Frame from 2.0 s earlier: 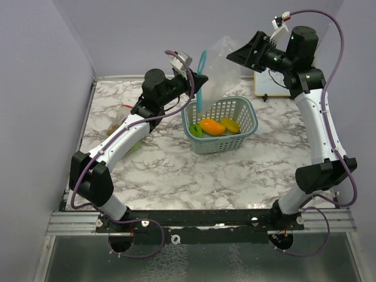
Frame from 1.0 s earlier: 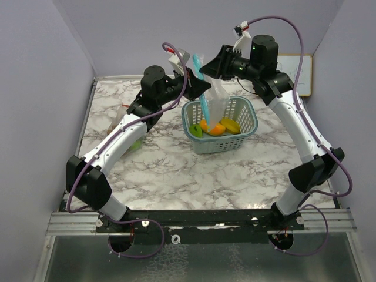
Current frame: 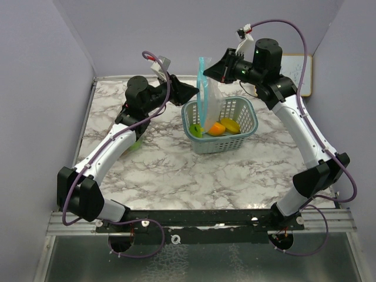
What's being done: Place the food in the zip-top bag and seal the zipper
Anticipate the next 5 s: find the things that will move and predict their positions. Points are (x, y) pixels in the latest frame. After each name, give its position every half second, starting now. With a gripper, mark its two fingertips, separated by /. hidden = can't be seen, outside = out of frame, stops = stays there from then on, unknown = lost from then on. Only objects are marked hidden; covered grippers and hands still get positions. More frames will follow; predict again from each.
clear zip-top bag with blue zipper: (209, 96) (201, 95) (201, 93) (202, 90) (202, 86) (198, 80) (143, 69) (151, 84) (158, 91) (162, 94) (162, 98)
robot's left gripper: (194, 86)/(198, 88) (201, 84)/(205, 86) (204, 92)/(207, 94) (202, 94)/(205, 95) (201, 92)/(201, 92) (177, 78)/(177, 78) (144, 74)/(144, 74) (157, 89)/(157, 89) (162, 87)/(162, 87) (165, 86)/(165, 86) (157, 85)/(157, 85)
robot's right gripper: (204, 72)/(204, 72) (202, 73)/(202, 73) (202, 71)/(202, 71) (203, 67)/(204, 67) (203, 68)/(204, 68) (223, 70)/(224, 70) (219, 69)/(221, 69) (177, 74)/(189, 71) (162, 83)/(173, 82) (164, 82)/(172, 80) (177, 85)/(182, 85)

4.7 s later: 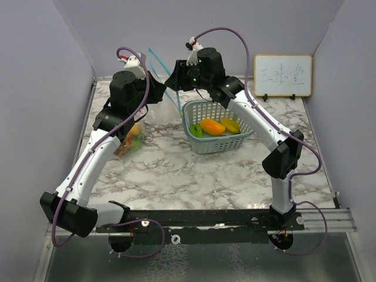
clear zip-top bag with blue zipper: (163, 94) (162, 100) (160, 106) (161, 108) (162, 104) (162, 107) stops
orange mango: (212, 127) (212, 127) (212, 127) (212, 127) (212, 127) (212, 127) (212, 126) (212, 126) (212, 125) (209, 120) (197, 105)
green star fruit: (196, 131) (196, 131) (196, 131) (196, 131) (196, 131) (195, 130) (194, 125) stops
robot's left gripper: (166, 86)/(166, 86) (139, 80)/(139, 80) (133, 99)/(133, 99) (146, 106)/(146, 106) (143, 94)/(143, 94) (145, 95)/(145, 95) (146, 96)/(146, 96) (149, 96)/(149, 96) stops
robot's right gripper: (165, 84)/(172, 83) (189, 90)/(195, 89) (179, 99)/(190, 95) (186, 96)/(204, 89) (204, 123)/(222, 119) (203, 131)/(219, 126) (212, 123)/(214, 122) (198, 113)/(211, 107) (202, 127)/(218, 118) (206, 134)/(216, 129) (201, 105)/(210, 101)

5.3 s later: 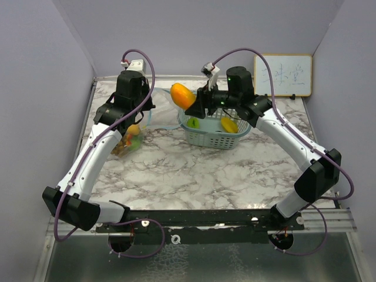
orange mango: (183, 96) (173, 105) (157, 113) (151, 116) (152, 117) (160, 121) (161, 122) (160, 124) (165, 121) (168, 121) (169, 123)
dark round fruit: (218, 134) hidden hidden hidden hidden hidden (209, 114) (182, 122) (155, 123) stops
robot's right gripper: (186, 112)/(192, 106) (178, 122)/(184, 117) (168, 108)/(181, 104) (191, 100)/(210, 98) (206, 133)/(225, 131) (213, 145)/(225, 143) (204, 117)/(215, 115) (168, 110)/(176, 105) (171, 100)/(187, 94) (197, 116)/(214, 115) (193, 126)/(206, 127)

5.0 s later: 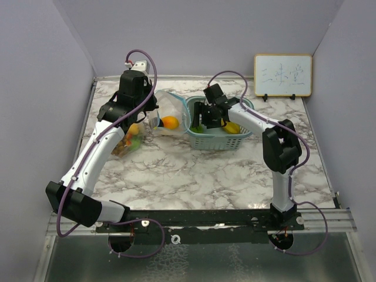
clear zip-top bag with blue zipper: (167, 113) (167, 115) (166, 115) (166, 117) (165, 118) (165, 118) (165, 118) (165, 118) (165, 118) (164, 119) (164, 121)
orange mango: (169, 122) (168, 125) (168, 126) (167, 126) stops
green star fruit: (197, 129) (202, 130) (212, 133) (204, 132) (201, 131) (203, 130) (203, 131) (202, 128) (194, 106) (178, 101) (166, 126)
robot's right gripper: (193, 126)/(207, 127) (200, 128)/(205, 128) (214, 129)/(223, 128) (204, 138)/(219, 136) (208, 143)/(210, 142) (200, 123)/(215, 120) (194, 131)/(212, 132) (203, 133)/(207, 133) (207, 118)/(211, 118) (183, 99)/(185, 97) (168, 116)/(180, 110)

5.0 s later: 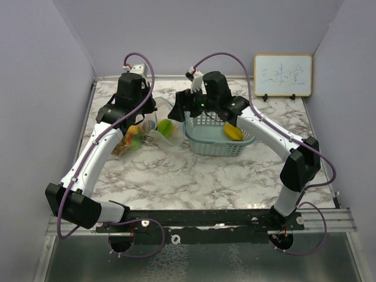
yellow star fruit: (233, 132) (234, 133) (235, 134) (233, 135) (226, 135) (224, 135) (221, 128) (219, 126) (218, 128) (216, 130) hidden
robot's right gripper: (169, 116)/(184, 109) (209, 111)/(231, 108) (224, 134)/(243, 128) (225, 129)/(237, 125) (225, 122)/(228, 121) (217, 135)/(235, 132) (212, 130)/(227, 132) (228, 135)/(231, 134) (214, 128)/(233, 121) (212, 132)/(227, 122) (215, 126)/(223, 122)

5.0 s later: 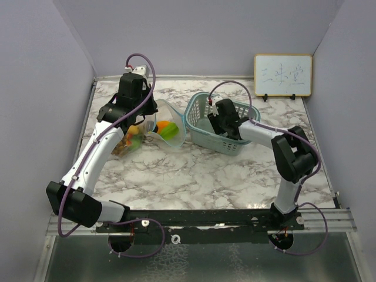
green star fruit: (169, 132) (170, 131) (170, 130) (169, 128) (169, 127) (169, 127) (169, 127) (169, 127) hidden (167, 123) hidden
yellow star fruit: hidden (206, 97) (192, 111) (178, 126) (170, 135) (170, 135) (170, 135) (170, 135) (172, 133) (173, 129) (169, 132)
dark round fruit: (232, 141) (231, 141) (232, 141) (232, 140) (232, 140) (232, 138) (230, 133) (199, 131) (173, 126) (173, 121) (171, 135)
robot's right gripper: (216, 128)/(223, 124) (200, 108)/(206, 103) (177, 131)/(180, 126) (176, 119)/(191, 107) (217, 123)/(236, 121) (222, 145)/(240, 143) (224, 136)/(235, 135) (182, 116)/(189, 110) (166, 130)/(173, 125) (161, 115)/(177, 107) (162, 125)/(173, 114)

